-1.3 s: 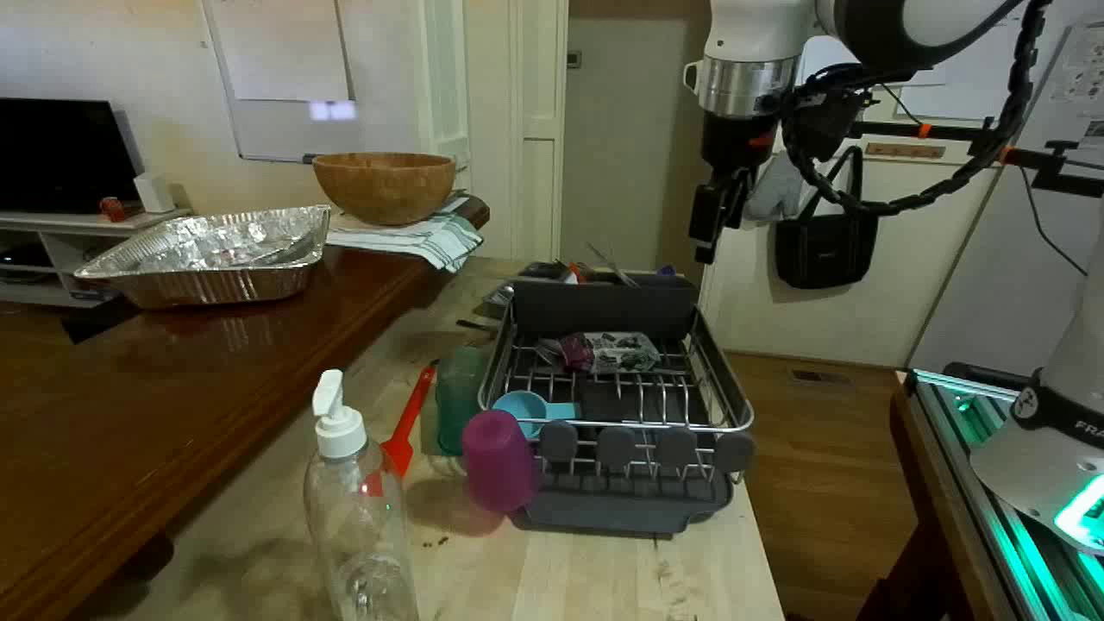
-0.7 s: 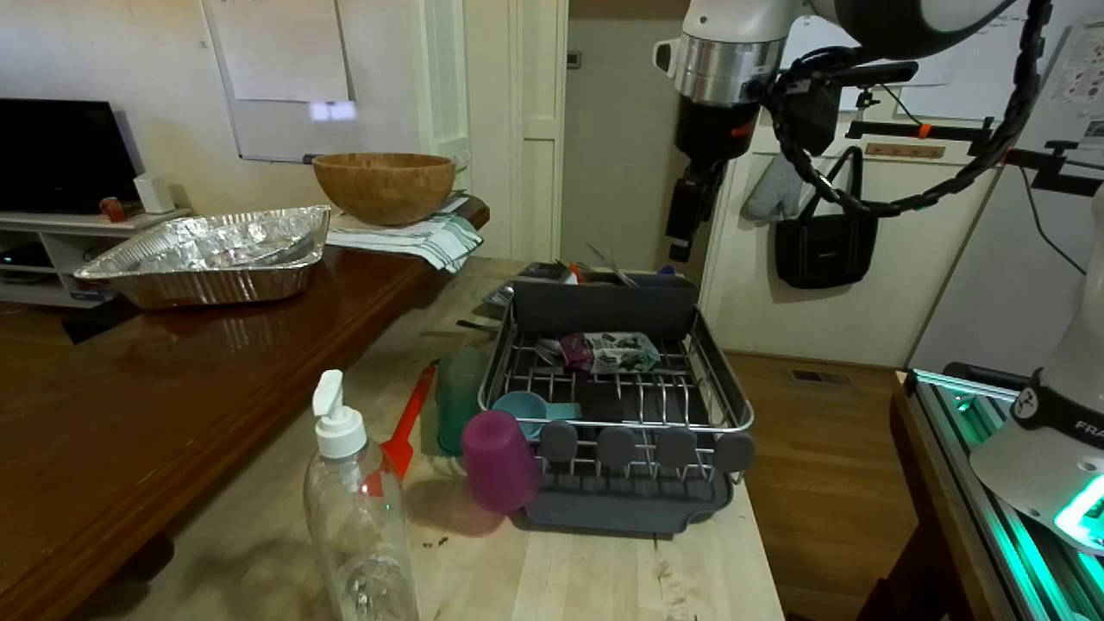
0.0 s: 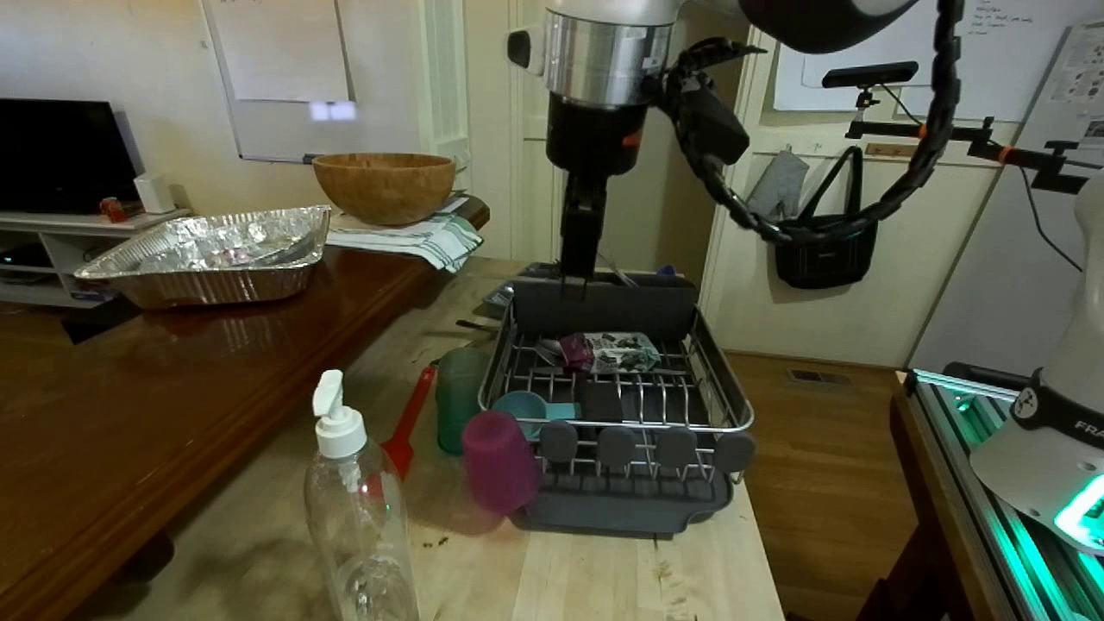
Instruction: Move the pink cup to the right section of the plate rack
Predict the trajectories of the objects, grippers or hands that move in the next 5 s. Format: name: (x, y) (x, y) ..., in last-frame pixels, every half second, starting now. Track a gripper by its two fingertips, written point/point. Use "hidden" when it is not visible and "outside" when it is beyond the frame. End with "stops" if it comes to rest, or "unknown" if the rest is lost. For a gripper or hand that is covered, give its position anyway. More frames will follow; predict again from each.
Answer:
pink cup: (499, 461) (499, 461) (499, 461) (499, 461) (499, 461) (499, 461) (500, 462) (502, 463) (499, 456) (477, 404) (493, 264)
gripper: (577, 243)/(573, 295) (551, 255)/(555, 310) (550, 266)/(559, 323) (550, 356)/(589, 424) (520, 382)/(564, 448) (502, 383)/(540, 446) (490, 406)/(524, 465) (487, 415)/(517, 471) (486, 423)/(506, 465) (464, 366)/(479, 410) (496, 230)/(493, 266)

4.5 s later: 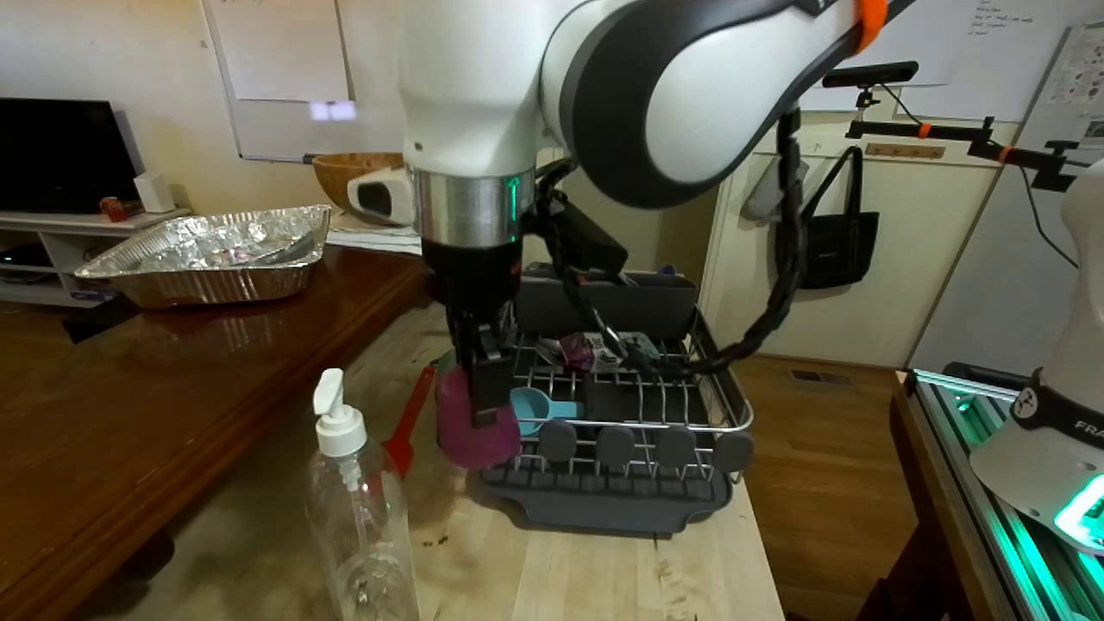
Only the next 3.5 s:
pink cup: (476, 414) (492, 273) (552, 294) (615, 326) (582, 328) (565, 321) (555, 329) (547, 341)
gripper: (467, 374)/(482, 418) (489, 234)/(487, 271) (595, 249)/(581, 278) (632, 302)/(607, 323) (596, 308)/(568, 322) (584, 300)/(556, 313) (564, 300)/(535, 314) (562, 304)/(527, 324)

